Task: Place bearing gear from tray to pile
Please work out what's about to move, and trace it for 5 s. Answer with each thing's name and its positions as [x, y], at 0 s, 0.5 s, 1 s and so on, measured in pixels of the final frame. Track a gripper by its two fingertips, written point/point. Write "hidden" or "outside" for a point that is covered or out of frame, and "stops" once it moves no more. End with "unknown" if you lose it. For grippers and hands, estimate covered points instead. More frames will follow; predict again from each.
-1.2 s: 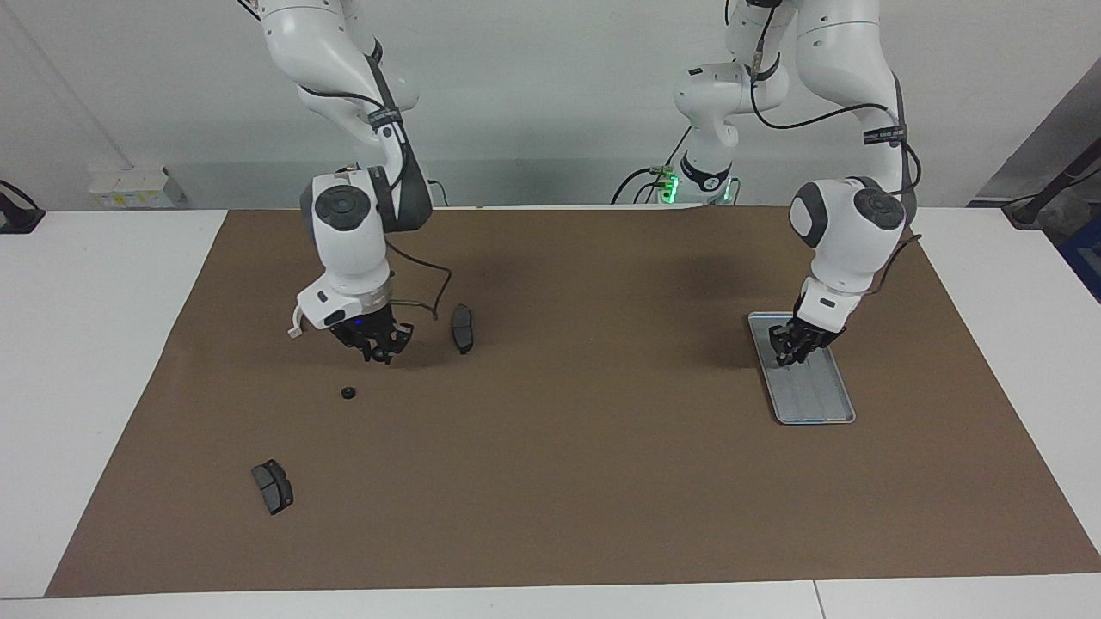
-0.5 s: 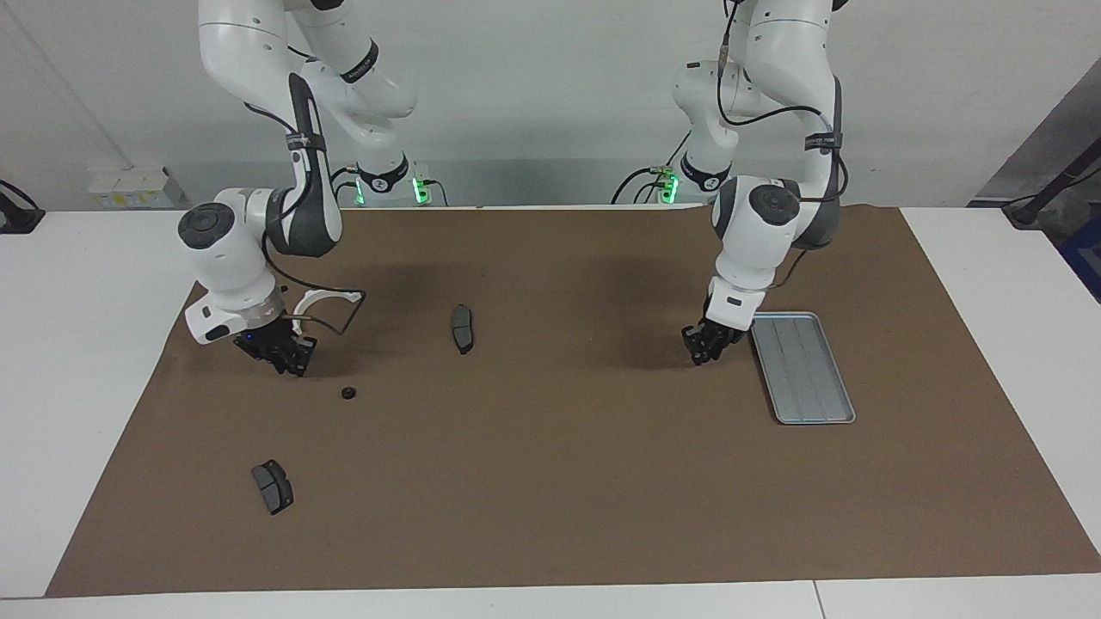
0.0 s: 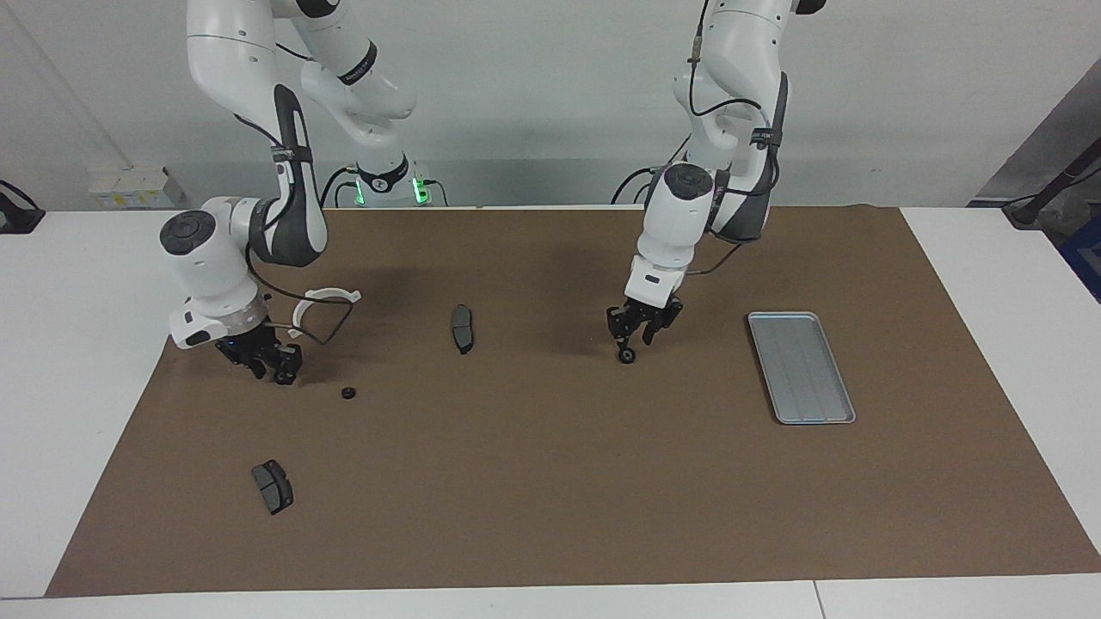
black bearing gear: [626, 356] [624, 359] [624, 359] [624, 359] [624, 359] [624, 359] [624, 359] [624, 359] [624, 361] [597, 377] [532, 376]
robot's left gripper: [621, 350]/[644, 344] [605, 348]/[638, 340] [713, 366]/[752, 352] [746, 364]/[750, 363] [767, 366]/[767, 366] [826, 336]/[826, 336] [842, 295]/[842, 295] [837, 263]/[850, 259] [821, 247]/[873, 238] [821, 234]/[874, 226] [818, 246]/[871, 237]
robot's right gripper: [261, 377]/[288, 382] [263, 371]/[311, 377] [366, 359]/[415, 365] [470, 339]/[519, 345] [542, 345]/[591, 351] [581, 353]/[627, 357] [597, 351]/[643, 351] [600, 360]/[640, 359] [617, 361]/[635, 360] [599, 377]/[617, 377] [510, 385]/[528, 389]

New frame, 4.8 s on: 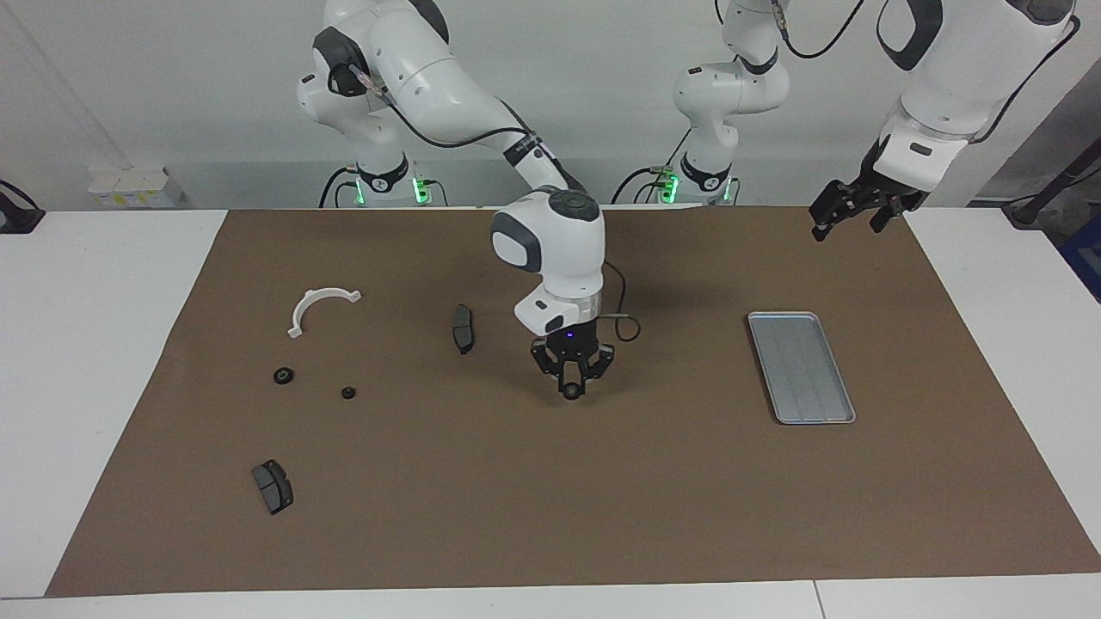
black bearing gear: [571, 390] [491, 360] [439, 344] [409, 335] [399, 332] stops
robot's left gripper: [821, 236]/[875, 227] [816, 257]/[867, 248] [816, 276]/[867, 267] [807, 277]/[859, 269] [799, 277]/[852, 270] [825, 278]/[876, 268] [826, 279]/[880, 274] [825, 279]/[880, 275] [825, 278]/[880, 274] [829, 272]/[884, 267] [830, 270]/[885, 266]
robot's right gripper: [559, 391]/[578, 392] [478, 361]/[496, 365] [431, 341]/[448, 346] [400, 332]/[416, 337] [374, 320]/[409, 329] [338, 307]/[389, 317] [264, 286]/[322, 293] [251, 280]/[312, 287] [219, 262]/[280, 271] [219, 243]/[283, 251] [229, 238]/[293, 245]

